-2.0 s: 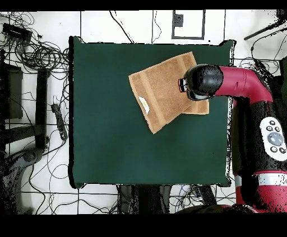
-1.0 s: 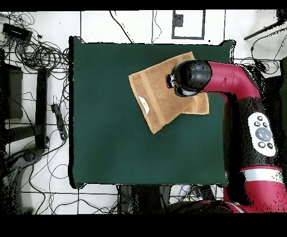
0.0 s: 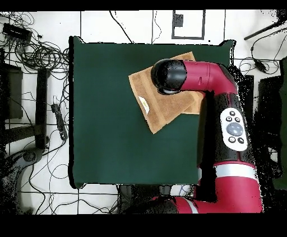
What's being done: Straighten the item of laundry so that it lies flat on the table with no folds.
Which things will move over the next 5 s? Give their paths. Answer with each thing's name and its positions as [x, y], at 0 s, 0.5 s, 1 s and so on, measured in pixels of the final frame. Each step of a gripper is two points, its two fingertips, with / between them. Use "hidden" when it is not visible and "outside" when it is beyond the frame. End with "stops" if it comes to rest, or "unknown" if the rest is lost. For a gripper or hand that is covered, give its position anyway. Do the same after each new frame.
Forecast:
gripper: [164, 77]/[174, 77] [163, 75]/[173, 75] [161, 75]/[171, 75] [157, 79]/[167, 79] [152, 81]/[161, 82] [151, 88]/[159, 89] [150, 88]/[159, 89] [151, 86]/[159, 87] [156, 85]/[157, 85] stops

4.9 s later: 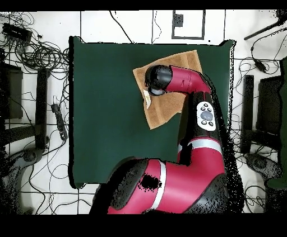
tan towel: [171, 88] [171, 87] [171, 87] [171, 86] [170, 84] [170, 81] [169, 79] [168, 77] [164, 74] stops
gripper: [157, 84]/[157, 84] [157, 83]/[157, 83] [156, 83]/[156, 83] [156, 82]/[156, 82] [155, 77]/[155, 77] [155, 72]/[155, 72] [155, 70]/[155, 70] [153, 68]/[153, 68] [149, 64]/[149, 64] [142, 62]/[150, 63] [142, 62]/[150, 63]

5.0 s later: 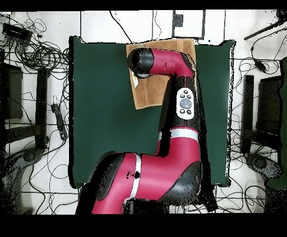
gripper: [142, 63]/[150, 64] [137, 65]/[146, 65] [138, 60]/[148, 60] [142, 58]/[152, 58] [146, 66]/[156, 66] [151, 78]/[160, 79] [152, 89]/[161, 90] [152, 90]/[161, 91] [152, 89]/[161, 90] [151, 92]/[160, 93] [151, 93]/[160, 94]

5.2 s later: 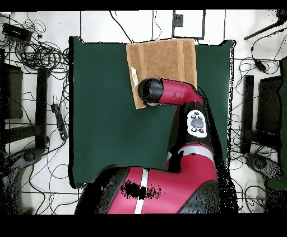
gripper: [151, 92]/[160, 94] [151, 93]/[160, 94] [151, 93]/[159, 93] [151, 93]/[159, 94] [148, 97]/[157, 98] [142, 105]/[150, 106] [137, 112]/[145, 114] [135, 113]/[143, 115] [136, 107]/[145, 109] [136, 97]/[146, 99] [138, 92]/[148, 94]

